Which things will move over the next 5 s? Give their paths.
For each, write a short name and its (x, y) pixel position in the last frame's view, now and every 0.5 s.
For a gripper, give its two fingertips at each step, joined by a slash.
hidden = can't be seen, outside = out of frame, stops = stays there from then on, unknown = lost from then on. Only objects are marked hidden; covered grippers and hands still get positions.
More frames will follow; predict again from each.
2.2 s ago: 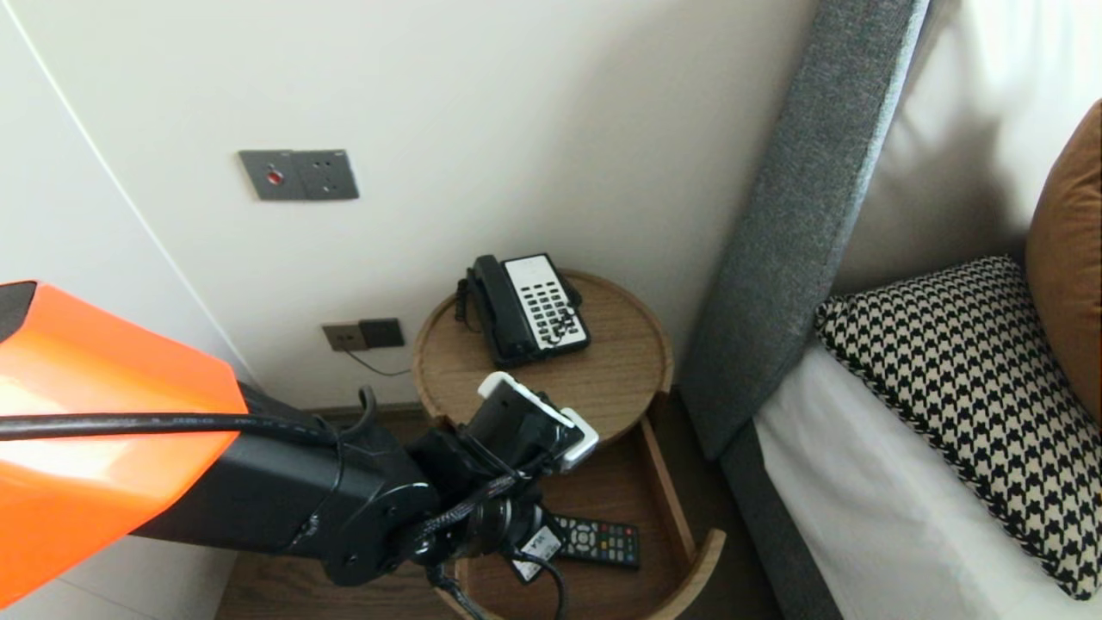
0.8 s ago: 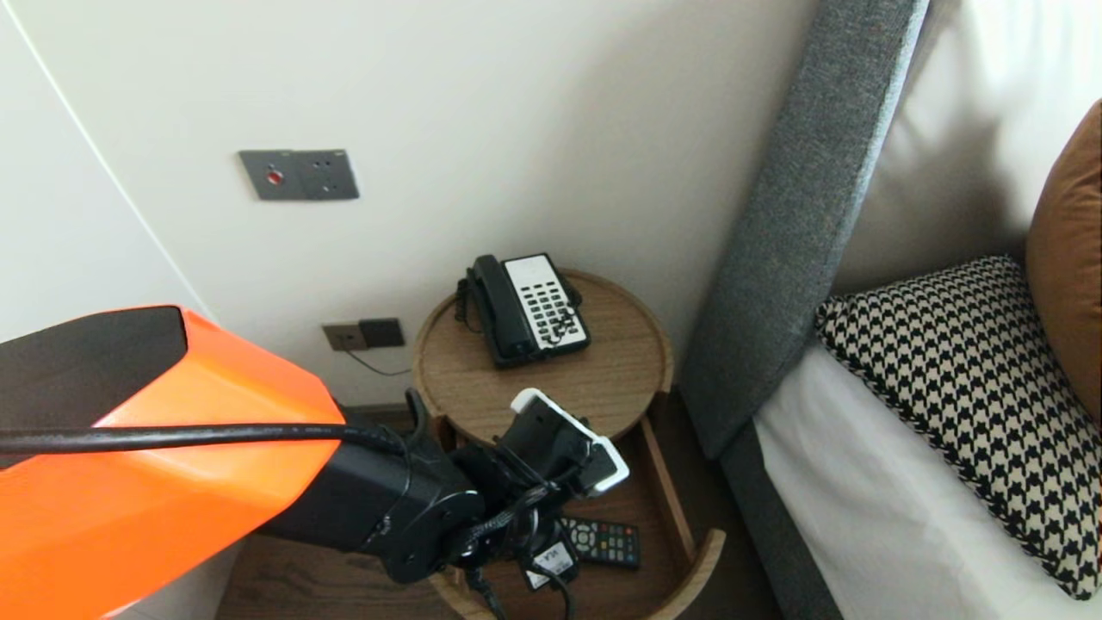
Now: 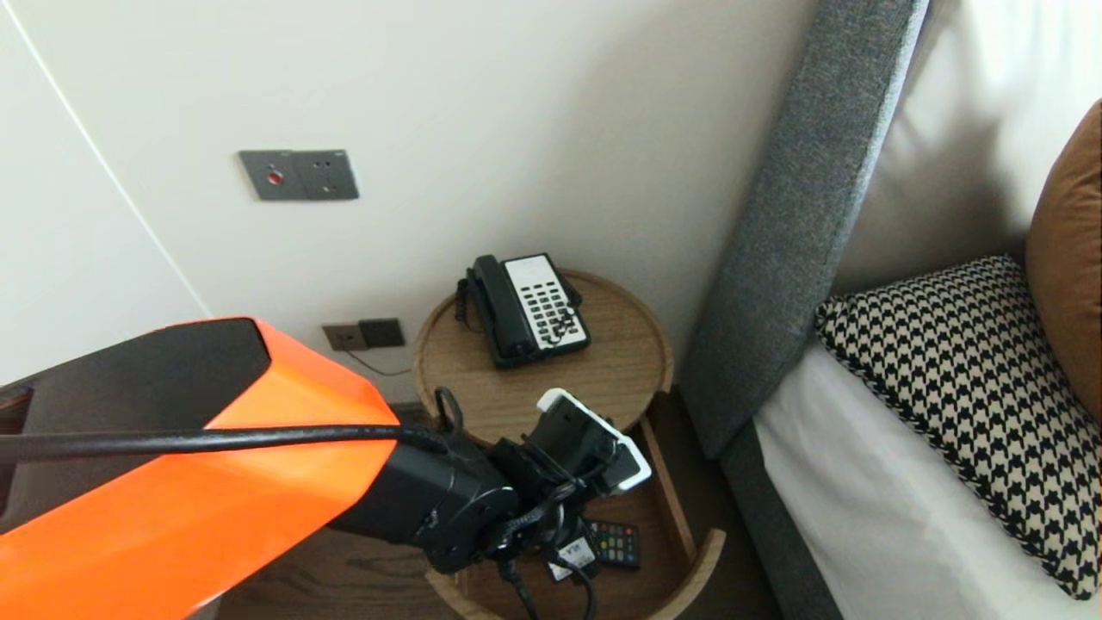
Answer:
robot's left gripper: (552, 472)/(595, 555) (567, 481)/(608, 566) (575, 488)/(615, 575) (576, 494)/(615, 580) (578, 497)/(616, 583) (577, 503)/(614, 588) (573, 507)/(609, 591) stops

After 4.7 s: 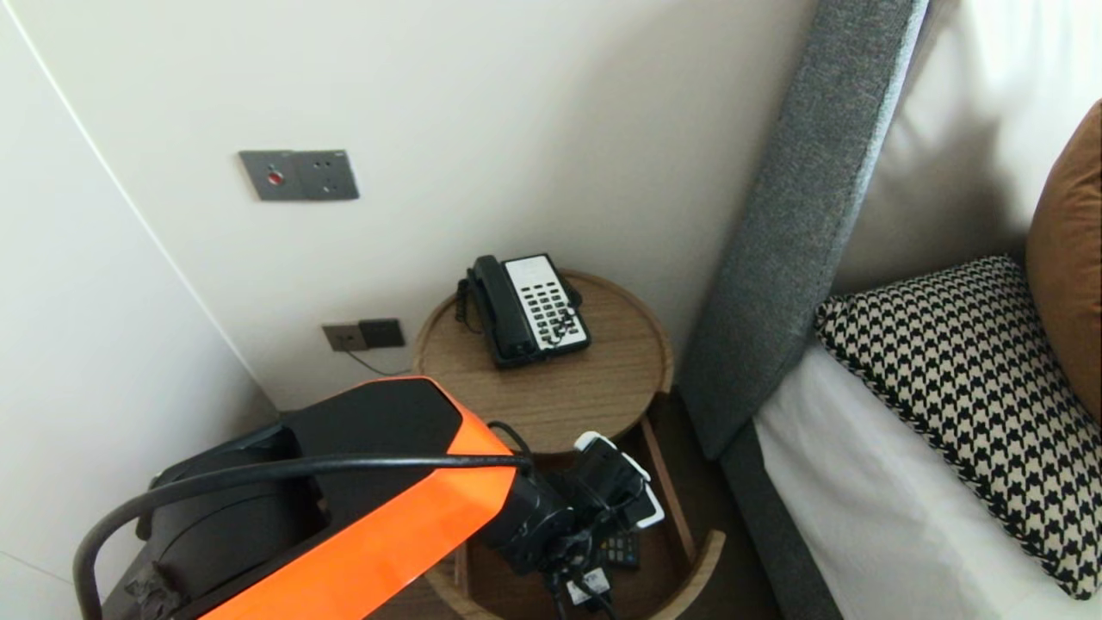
robot's left gripper: (566, 510)/(600, 591) (570, 506)/(604, 586) (580, 521)/(599, 563) (581, 523)/(598, 562) (580, 526)/(597, 565) (580, 528)/(597, 569) (576, 525)/(594, 567) (578, 516)/(596, 559) stops

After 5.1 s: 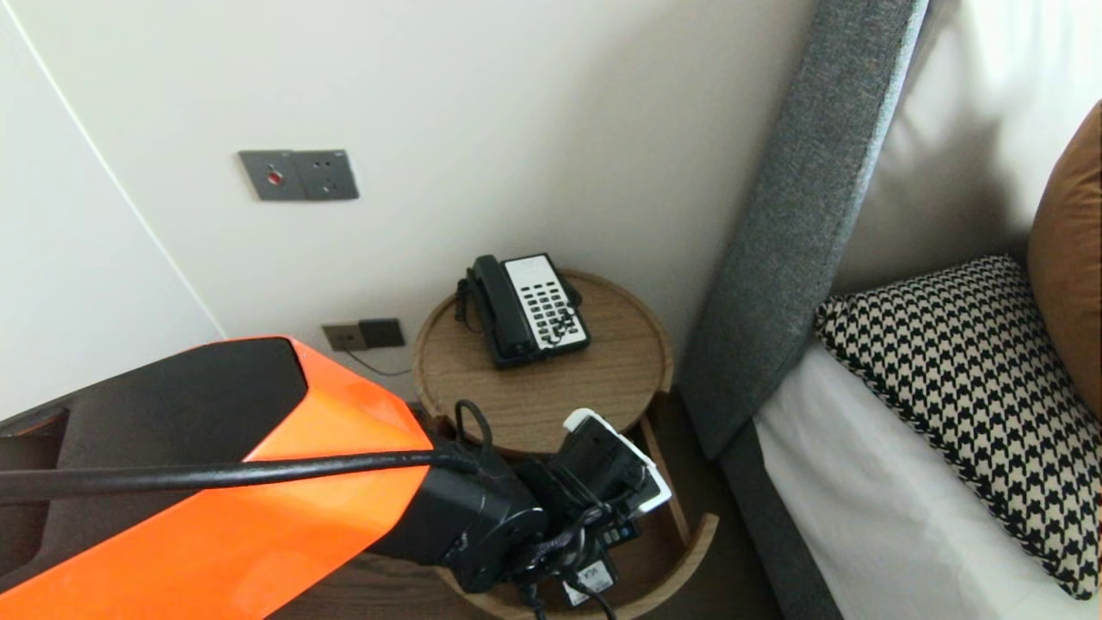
black remote control: (561, 546) (558, 538) (555, 528) (549, 518) (537, 505) (524, 480) (518, 451) (524, 426) (537, 410) (540, 400) (542, 399)
robot's left gripper: (574, 512)/(596, 555) (575, 501)/(598, 544) (578, 489)/(602, 531) (571, 477)/(595, 519) (563, 464)/(587, 507) (547, 440)/(572, 482) (538, 410)/(562, 450) (541, 386)/(563, 425) (548, 376)/(568, 413) (547, 368)/(567, 401) (551, 368)/(571, 400)

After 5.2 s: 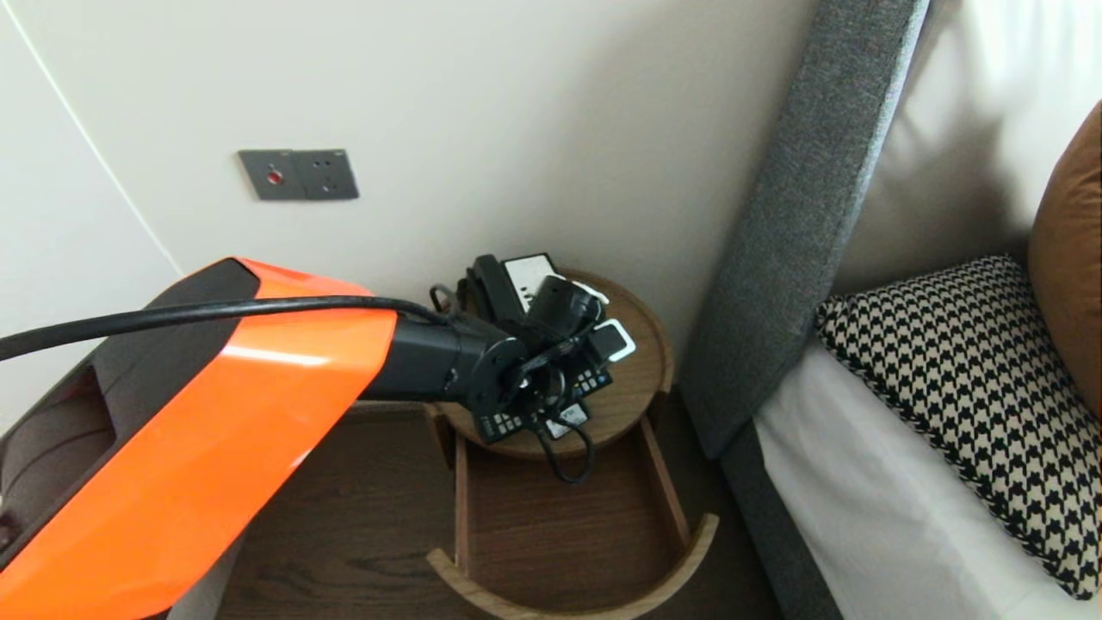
robot's left gripper: (552, 373)/(572, 405) (553, 376)/(573, 406) (555, 379)/(574, 409) (554, 386)/(572, 416) (554, 390)/(572, 420) (553, 393)/(571, 423) (552, 397)/(570, 427) (562, 387)/(581, 417) (560, 377)/(588, 420) (552, 366)/(590, 421) (524, 359)/(571, 424)

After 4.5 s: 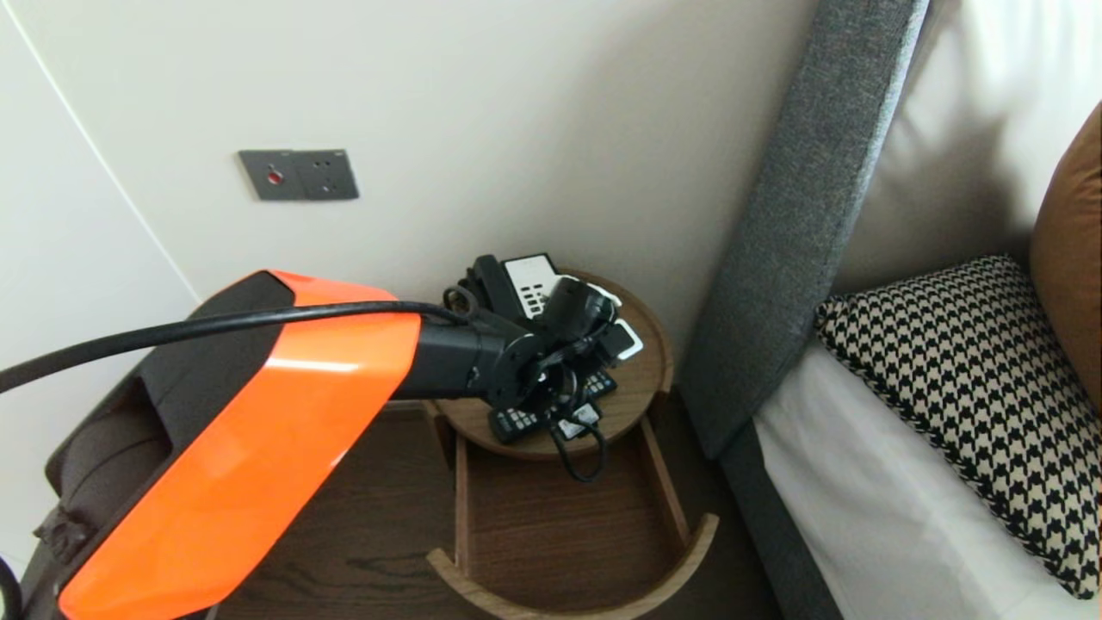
curved wooden drawer: (568, 529) (568, 529) (568, 529) (568, 529) (568, 529) (568, 529) (568, 529) (568, 529) (568, 526) (566, 519) (562, 502)
robot's left gripper: (553, 367)/(590, 421) (526, 359)/(573, 423) (498, 392)/(534, 439) (487, 444)/(488, 446) (491, 554)/(492, 556) (497, 598)/(498, 600) outside outside outside outside (557, 602)/(558, 604)

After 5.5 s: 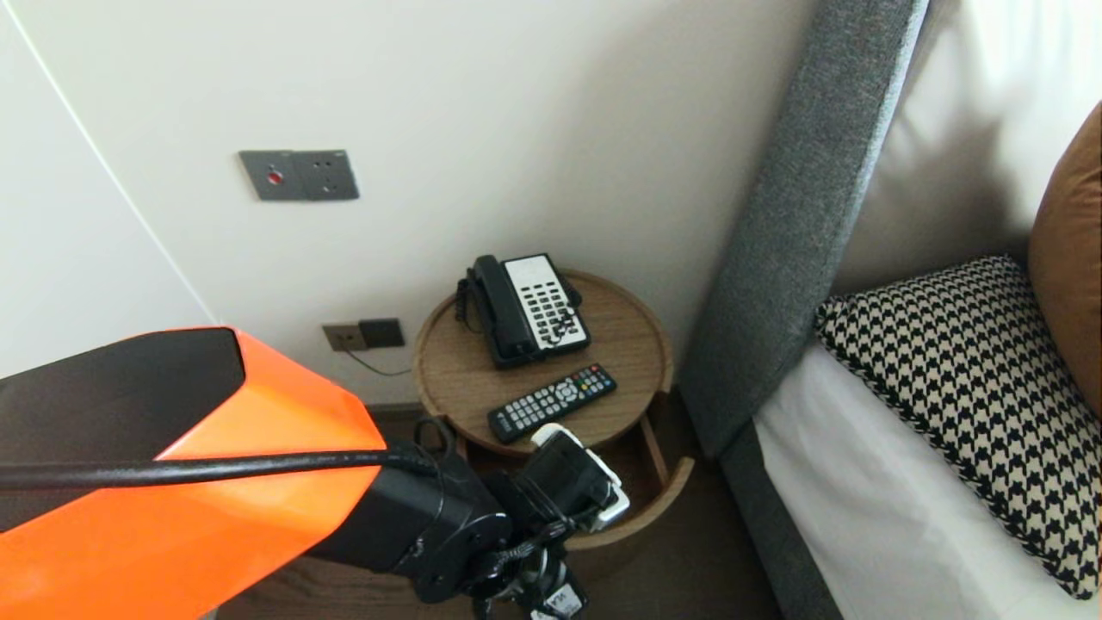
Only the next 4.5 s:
curved wooden drawer: (558, 479) (553, 454) (549, 437) (547, 428) stops
robot's left gripper: (551, 567)/(552, 568) (545, 532)/(547, 533) (540, 508)/(541, 509) (538, 492)/(539, 493) (544, 482)/(545, 483) (533, 484)/(534, 485) (464, 481)/(465, 482) (326, 474)/(328, 474) (151, 525)/(153, 526) outside

